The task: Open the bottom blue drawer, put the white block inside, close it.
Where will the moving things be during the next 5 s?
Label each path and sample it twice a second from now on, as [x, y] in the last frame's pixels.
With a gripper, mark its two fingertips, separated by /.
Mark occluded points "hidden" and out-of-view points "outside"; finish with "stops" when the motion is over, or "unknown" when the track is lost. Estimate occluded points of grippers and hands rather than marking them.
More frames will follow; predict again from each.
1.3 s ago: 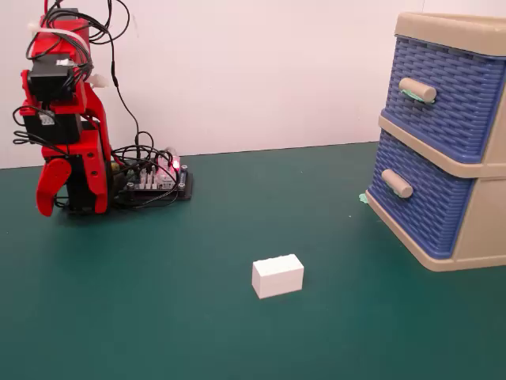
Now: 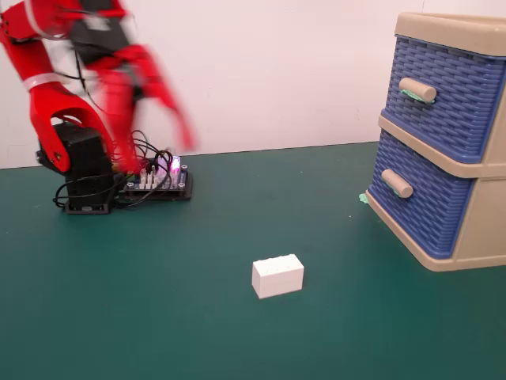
blue drawer with beige handle: [449, 192] [449, 192] [449, 192] [449, 192] [449, 192] [436, 192] [417, 193] [398, 194] [387, 195] stops
gripper: [165, 174]/[200, 156] [319, 194]/[332, 164] [364, 198]/[362, 168] [392, 186]/[389, 160] [397, 187]/[398, 175] [386, 173]/[387, 168] [312, 158]/[314, 153] [280, 138]/[290, 103] [281, 176]/[304, 163] [277, 242]/[301, 246] [273, 265]/[296, 274]

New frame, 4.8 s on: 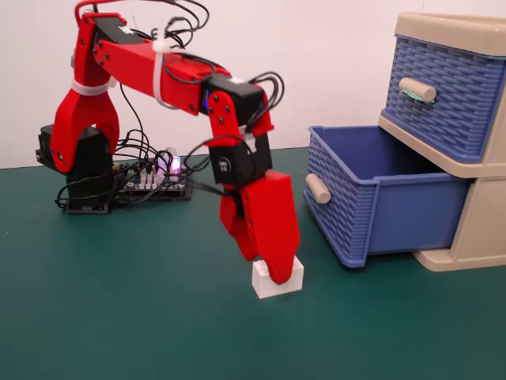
white block: [277, 276] [278, 279] [270, 235] [297, 82] [359, 125] [364, 188] [366, 187] [371, 187] hidden hidden hidden
blue drawer with beige handle: [387, 195] [387, 195] [387, 195] [387, 195] [387, 195] [387, 195] [388, 195] [404, 193] [449, 192] stops
gripper: [274, 259]/[297, 266] [287, 278]/[304, 285] [281, 264]/[289, 269] [326, 68]/[338, 58] [368, 117]/[377, 109] [343, 105]/[366, 80] [284, 150]/[312, 135] [325, 189]/[350, 172] [396, 181]/[416, 155] [187, 44]/[230, 13] [28, 236]/[70, 235]

